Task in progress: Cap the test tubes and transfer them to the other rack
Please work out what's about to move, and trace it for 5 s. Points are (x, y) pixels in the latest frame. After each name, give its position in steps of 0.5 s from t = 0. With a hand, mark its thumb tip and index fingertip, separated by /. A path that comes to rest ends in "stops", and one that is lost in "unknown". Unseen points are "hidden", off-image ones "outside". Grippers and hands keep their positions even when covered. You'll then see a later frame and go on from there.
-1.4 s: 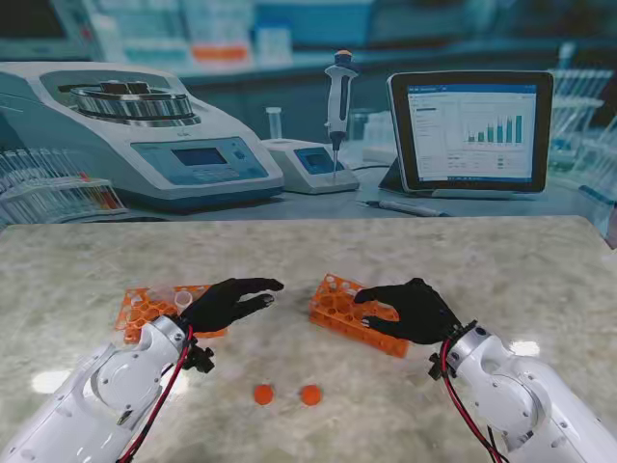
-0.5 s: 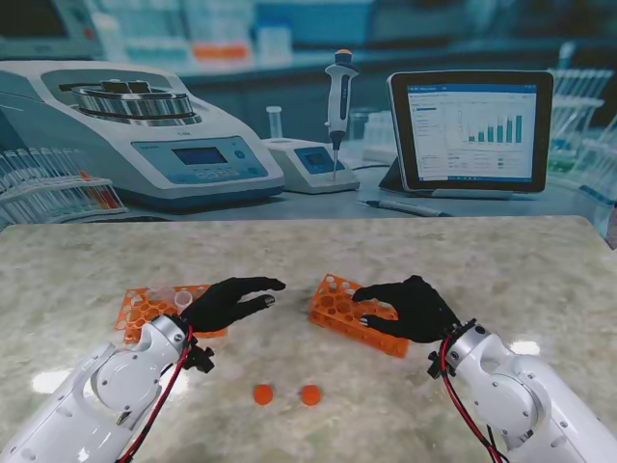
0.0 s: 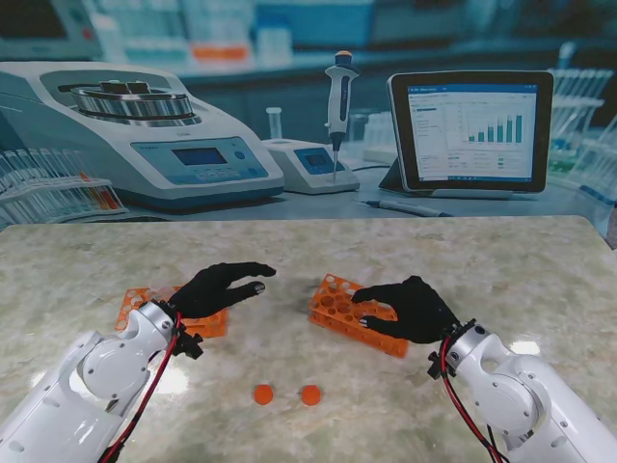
left robot hand: (262, 287)/(274, 272) (236, 280)/(247, 263) (210, 273)/(220, 253) (184, 266)/(194, 244) (162, 273)/(168, 250) (153, 280)/(155, 255) (154, 287)/(153, 261) (161, 297)/(159, 269) (167, 302)/(165, 273) stops

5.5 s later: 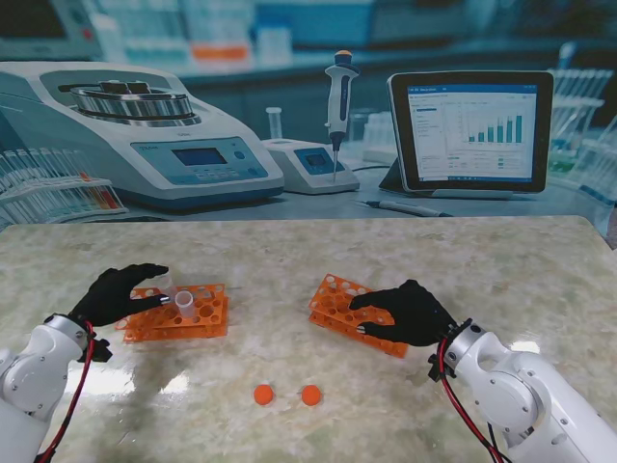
left robot hand: (168, 299)/(167, 269) (161, 303)/(160, 271) (160, 312)/(156, 280) (168, 312)/(157, 280) (173, 307)/(159, 278) (175, 302)/(164, 277) (176, 300)/(168, 276) (177, 301)/(170, 275) (178, 301)/(169, 274) (179, 300)/(170, 271) (180, 301)/(172, 270)

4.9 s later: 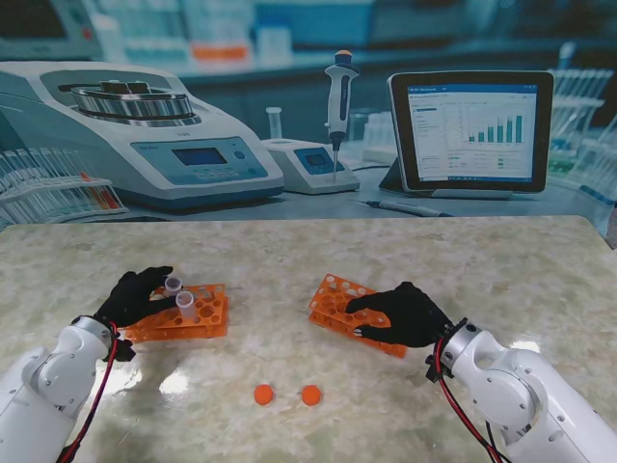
clear test tube: (175, 295) (175, 295) (174, 295) (172, 294) (171, 292) (171, 289) (173, 285) (176, 277) (183, 268) (202, 262) (228, 259)
left robot hand: (180, 301)/(172, 269) (180, 301)/(173, 271) (179, 301)/(170, 271) (178, 300)/(168, 271) (178, 297)/(166, 268) (178, 294)/(166, 264) (180, 290)/(170, 257) (185, 283)/(177, 249) (193, 274)/(187, 241) (213, 271)/(206, 242) (239, 269)/(231, 242)

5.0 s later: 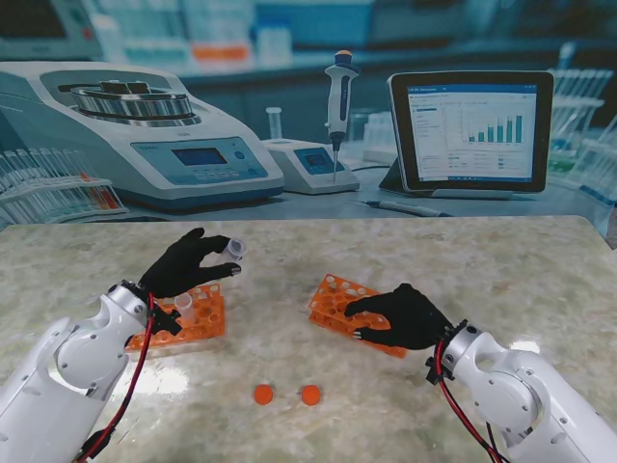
clear test tube: (228, 259) (248, 259) (260, 260) (263, 263) (265, 261) (266, 264) (268, 269) (271, 276) (272, 283) (273, 288) (274, 288)
left robot hand: (239, 269)/(231, 242) (262, 269)/(254, 242) (277, 272)/(269, 244) (283, 279)/(271, 245) (286, 280)/(270, 244) (288, 281)/(272, 248) (291, 286)/(274, 253) (291, 294)/(276, 263) (293, 301)/(279, 270) (295, 305)/(281, 273) (296, 306)/(282, 274)
right robot hand: (354, 335)/(346, 313) (355, 335)/(346, 313) (355, 335)/(346, 313) (355, 335)/(346, 314) (354, 336)/(345, 314) (352, 337)/(344, 316) (346, 347)/(336, 326) (342, 369)/(331, 343) (338, 384)/(324, 356) (333, 393)/(317, 365) (326, 400)/(308, 373)

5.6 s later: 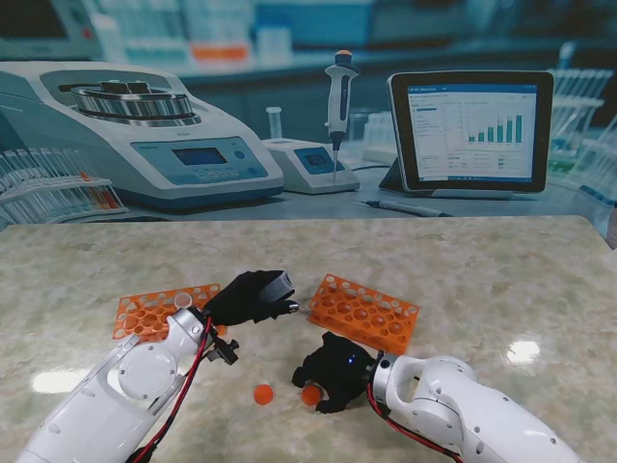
right robot hand: (318, 408)/(298, 383) (317, 407)/(298, 384) (319, 403)/(299, 384) (319, 402)/(298, 384) (318, 402)/(297, 385) (316, 409)/(295, 389) (313, 413)/(293, 392) (313, 407)/(292, 392) (313, 400)/(292, 390) (312, 396)/(291, 389) (312, 394)/(293, 389)

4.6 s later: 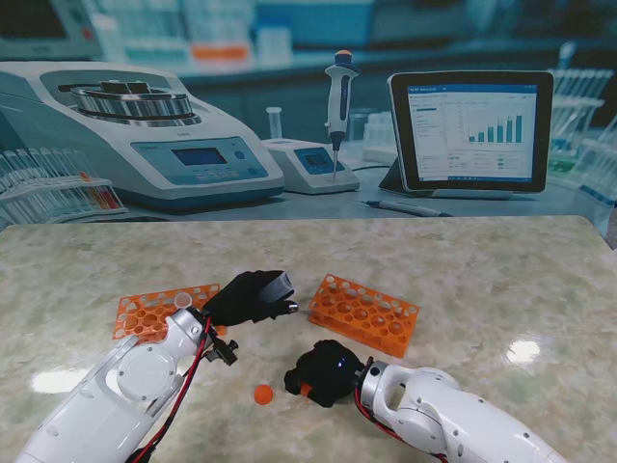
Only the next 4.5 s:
orange cap: (307, 389) (308, 387) (308, 386) (308, 380) (310, 372) (311, 367) (311, 362) (313, 356) (314, 347) (316, 338)
right robot hand: (311, 395)/(291, 389) (312, 394)/(293, 390) (313, 393)/(294, 390) (312, 388)/(294, 385) (314, 380)/(297, 376) (315, 373)/(298, 370) (315, 369)/(297, 366) (315, 363)/(298, 359) (317, 354)/(300, 350) (318, 346)/(302, 341)

